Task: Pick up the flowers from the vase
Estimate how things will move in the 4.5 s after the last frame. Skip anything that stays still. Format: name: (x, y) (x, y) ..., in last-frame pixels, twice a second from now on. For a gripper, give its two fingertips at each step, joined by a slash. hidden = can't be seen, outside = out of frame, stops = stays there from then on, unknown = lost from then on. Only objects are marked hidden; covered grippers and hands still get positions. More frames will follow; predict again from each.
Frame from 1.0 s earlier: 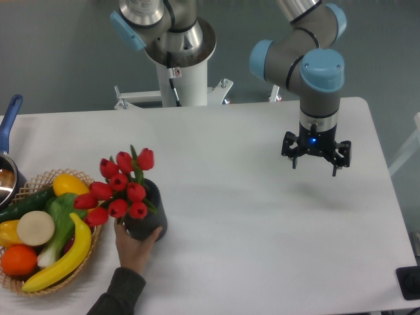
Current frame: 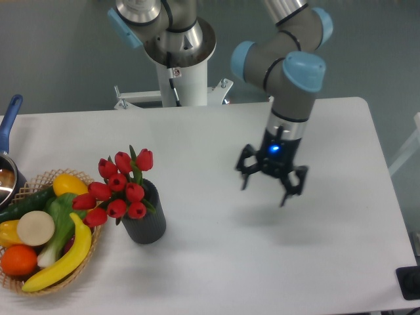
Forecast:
red tulip bouquet: (119, 188) (119, 188) (119, 188) (119, 188) (124, 188) (130, 187) (136, 186) (164, 168) (192, 150) (214, 136)
robot gripper: (243, 189)/(282, 206) (184, 183)/(219, 210) (142, 150)/(168, 187) (128, 160)/(153, 200) (131, 165)/(152, 198) (139, 169)/(155, 191) (148, 173)/(158, 185) (174, 153)/(185, 164) (200, 133)/(212, 143) (220, 118)/(232, 127)

